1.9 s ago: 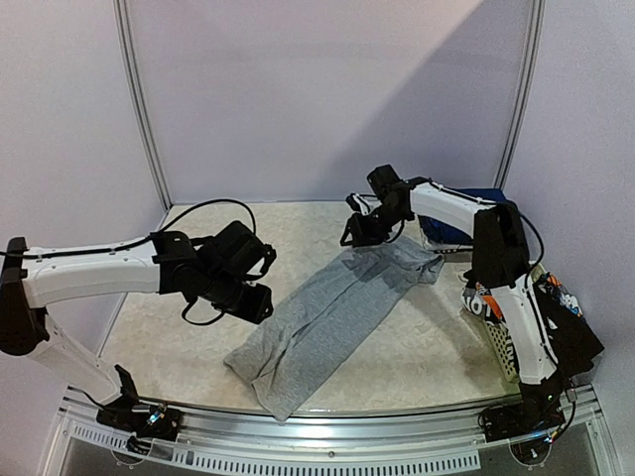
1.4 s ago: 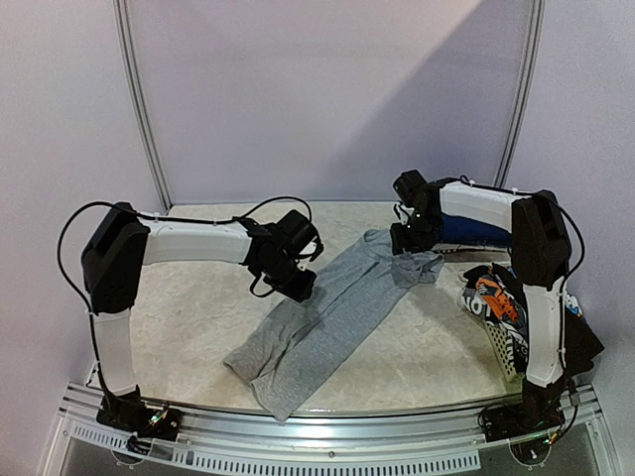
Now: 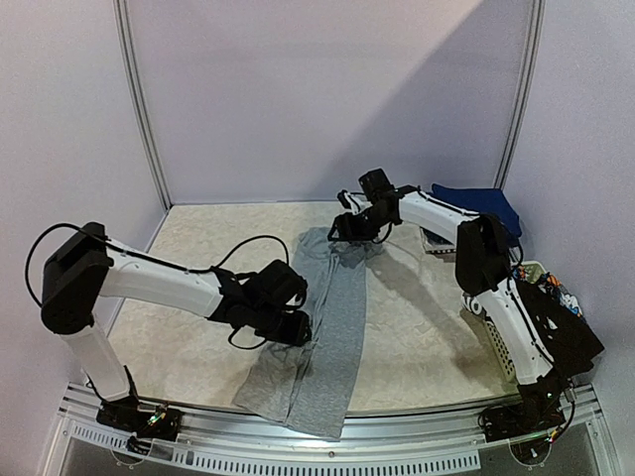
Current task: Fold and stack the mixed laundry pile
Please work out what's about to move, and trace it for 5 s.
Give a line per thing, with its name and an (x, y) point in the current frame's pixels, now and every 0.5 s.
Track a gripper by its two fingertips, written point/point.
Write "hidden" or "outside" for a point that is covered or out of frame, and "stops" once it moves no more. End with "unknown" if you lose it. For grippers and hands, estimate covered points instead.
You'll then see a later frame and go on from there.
grey shirt: (316, 337) (316, 337) (316, 337) (316, 337) (318, 337) (319, 337) (324, 340) (333, 341) (332, 321) (331, 305) (331, 301)
robot's left gripper: (295, 335)/(311, 337) (238, 329)/(265, 337) (215, 373)/(231, 380) (226, 397)/(240, 403) (251, 406)/(252, 407) (255, 411)/(255, 412) (270, 416)/(270, 416) (285, 418)/(285, 418) (272, 365)/(272, 365) (269, 310)/(269, 310) (284, 291)/(284, 291)
robot's right gripper: (329, 238)/(347, 238) (335, 234)/(362, 230) (342, 356)/(371, 344) (343, 403)/(370, 391) (335, 426)/(358, 417) (332, 431)/(341, 428) (360, 436)/(360, 436) (385, 427)/(385, 427) (376, 395)/(376, 395) (382, 334)/(383, 334) (383, 312)/(383, 312)

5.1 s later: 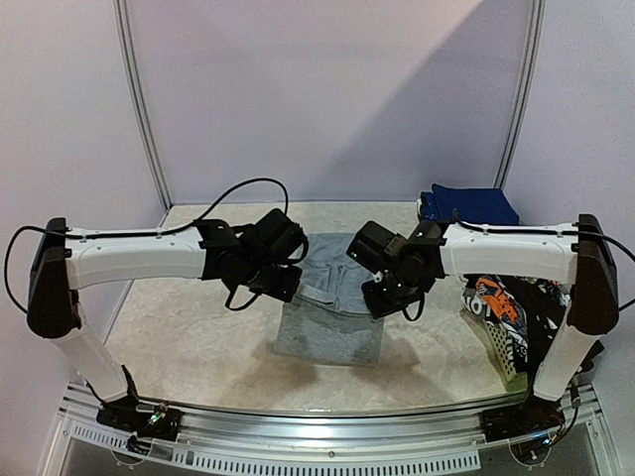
robot's left gripper: (286, 283)/(286, 283) (286, 282)/(286, 282) (291, 285)/(291, 285) (281, 274)/(295, 277) (283, 287)/(296, 292) (307, 305)/(315, 308) (318, 303)/(324, 306) (319, 289)/(324, 292) (314, 259)/(327, 264) (273, 291)/(296, 302) (260, 336)/(281, 345)
robot's right gripper: (381, 306)/(382, 306) (375, 296)/(375, 296) (373, 299)/(377, 298) (366, 275)/(381, 272) (352, 303)/(368, 299) (349, 325)/(360, 321) (352, 315)/(361, 312) (351, 298)/(360, 296) (347, 264)/(357, 262) (373, 291)/(393, 289) (372, 341)/(387, 342)

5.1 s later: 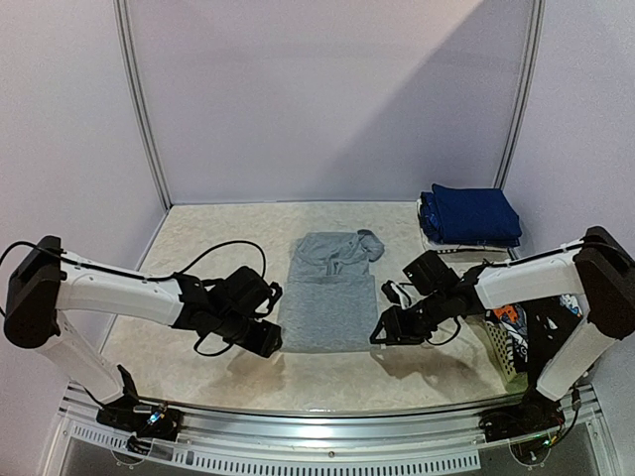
grey shirt: (331, 293) (331, 293) (335, 289) (341, 270) (346, 292) (350, 341) (350, 332) (349, 324) (347, 316) (344, 313) (342, 311)
robot's left gripper: (261, 337)/(281, 346) (265, 345)/(282, 350) (282, 346)/(290, 349) (314, 317)/(314, 317) (300, 312)/(300, 312) (291, 371)/(292, 371) (288, 343)/(289, 344) (288, 303)/(288, 303) (292, 283)/(292, 283) (295, 277)/(295, 277) (275, 267)/(304, 271)
robot's right gripper: (371, 341)/(386, 342) (370, 346)/(377, 347) (372, 347)/(374, 347) (369, 311)/(369, 311) (399, 308)/(400, 308) (412, 371)/(413, 371) (406, 336)/(407, 336) (408, 296)/(409, 296) (401, 280)/(402, 280) (390, 273)/(390, 273) (373, 261)/(396, 263)

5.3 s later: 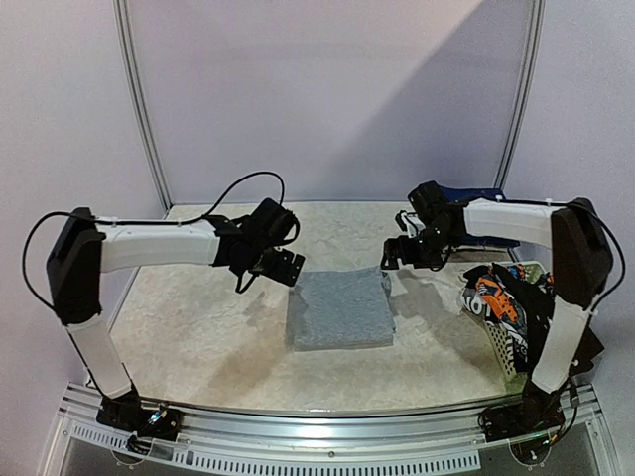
grey shirt: (340, 309) (340, 309) (340, 309) (340, 308) (339, 304) (340, 302) (333, 306) (345, 257) (341, 220) (341, 297) (341, 305)
robot's left gripper: (260, 255)/(296, 270) (281, 300)/(299, 338) (294, 324)/(299, 362) (305, 318)/(310, 349) (310, 332)/(311, 333) (310, 319)/(311, 320) (313, 275)/(314, 276) (310, 223)/(311, 224) (319, 182)/(320, 183) (304, 306)/(304, 307) (290, 329)/(297, 348)
robot's right gripper: (381, 267)/(412, 266) (379, 327)/(403, 294) (381, 355)/(393, 315) (372, 338)/(382, 302) (374, 330)/(378, 316) (376, 328)/(376, 327) (373, 275)/(373, 273) (388, 221)/(389, 220) (376, 188)/(376, 187) (376, 305)/(376, 304) (381, 346)/(385, 335)

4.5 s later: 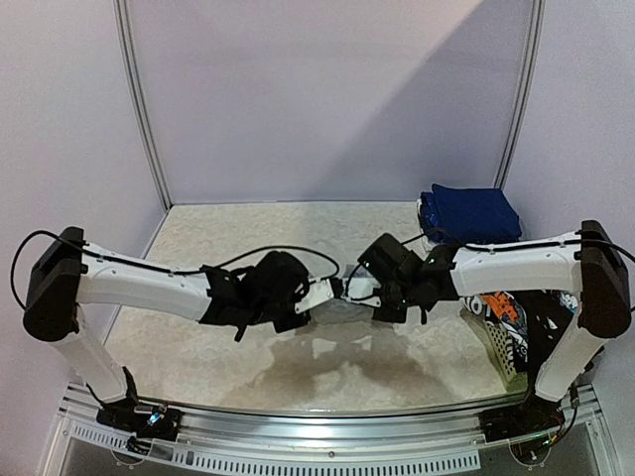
grey shirt: (341, 297) (341, 305) (340, 313) (339, 319) (339, 319) (339, 319) (337, 312) stops
robot's left gripper: (305, 298)/(306, 299) (291, 330)/(297, 345) (276, 302)/(295, 330) (284, 283)/(300, 293) (290, 287)/(303, 294) (300, 292)/(300, 292) (296, 267)/(296, 267) (268, 269)/(298, 282) (268, 269)/(292, 278) (280, 288)/(295, 294) (281, 289)/(295, 295)
robot's right gripper: (375, 298)/(375, 297) (380, 344)/(383, 335) (373, 331)/(400, 301) (375, 273)/(392, 271) (369, 283)/(382, 282) (372, 285)/(372, 285) (368, 269)/(369, 269) (349, 265)/(375, 263) (357, 261)/(380, 257) (339, 255)/(357, 253) (341, 267)/(350, 264)

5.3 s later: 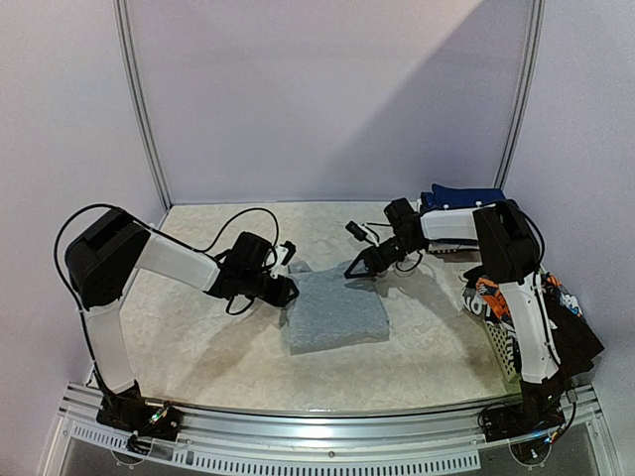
grey shirt: (334, 308) (339, 308) (360, 298) (396, 277) (422, 248) (437, 222) (456, 196) (459, 203) stops
robot's left gripper: (284, 288)/(297, 293) (281, 286)/(301, 295) (257, 283)/(285, 294) (254, 286)/(283, 298) (255, 284)/(283, 297) (255, 285)/(283, 298) (256, 286)/(284, 299) stops
robot's right gripper: (346, 277)/(351, 274) (353, 280)/(354, 279) (383, 269)/(384, 269) (410, 243)/(412, 242) (430, 210)/(431, 208) (447, 185)/(448, 184) (465, 151)/(466, 149) (470, 163)/(472, 162) (478, 170)/(479, 169) (474, 173)/(476, 171) (472, 166)/(497, 149)

